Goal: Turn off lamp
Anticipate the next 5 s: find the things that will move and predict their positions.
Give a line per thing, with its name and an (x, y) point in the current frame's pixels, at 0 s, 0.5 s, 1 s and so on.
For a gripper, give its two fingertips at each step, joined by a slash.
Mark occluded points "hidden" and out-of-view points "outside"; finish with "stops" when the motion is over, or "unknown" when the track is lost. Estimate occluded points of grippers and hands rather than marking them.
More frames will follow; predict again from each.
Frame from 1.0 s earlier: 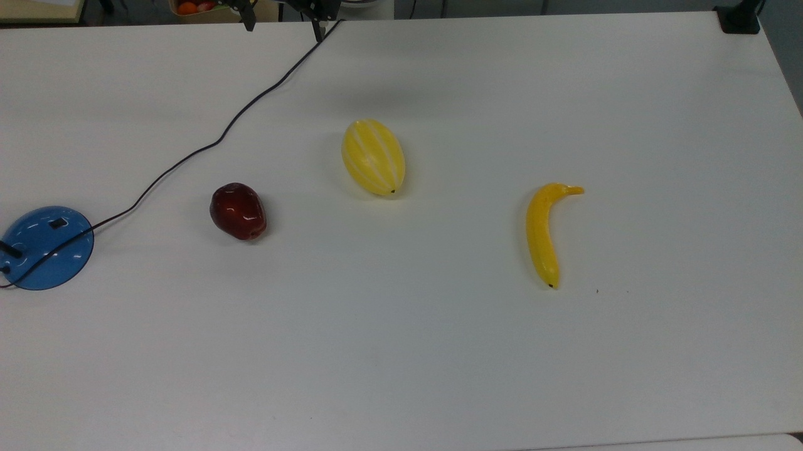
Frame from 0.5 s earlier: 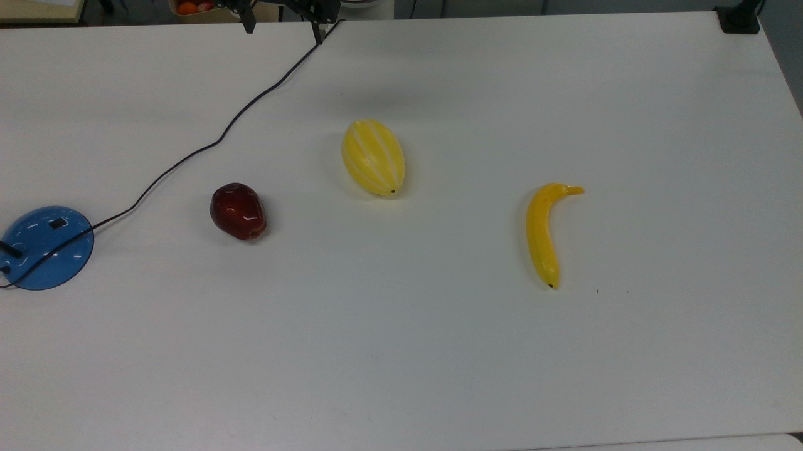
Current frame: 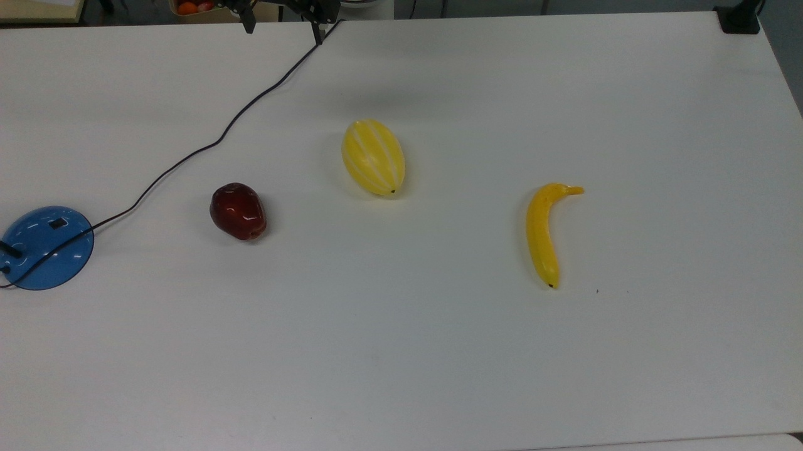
gripper: (254, 30)/(318, 40) (257, 33)/(316, 44) (261, 45)/(268, 47) (163, 74)/(163, 74) (105, 153)/(105, 153) (76, 180)/(76, 180) (48, 198)/(48, 198) (48, 207)/(48, 207) (55, 211)/(55, 212) (57, 215)/(58, 216) (60, 217)/(61, 218)

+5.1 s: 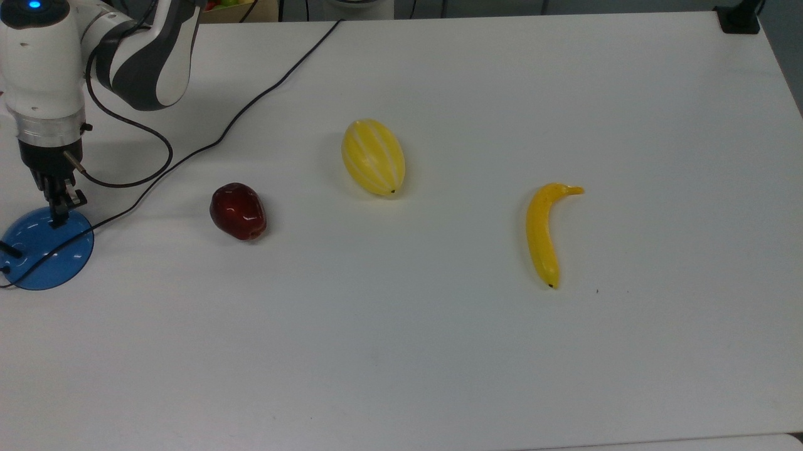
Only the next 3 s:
gripper: (60, 217)/(61, 218) (60, 217)/(61, 218) (74, 214)/(74, 215) (118, 186)/(118, 186) (214, 128)/(215, 128) (305, 56)/(306, 56) (284, 35)/(315, 38)

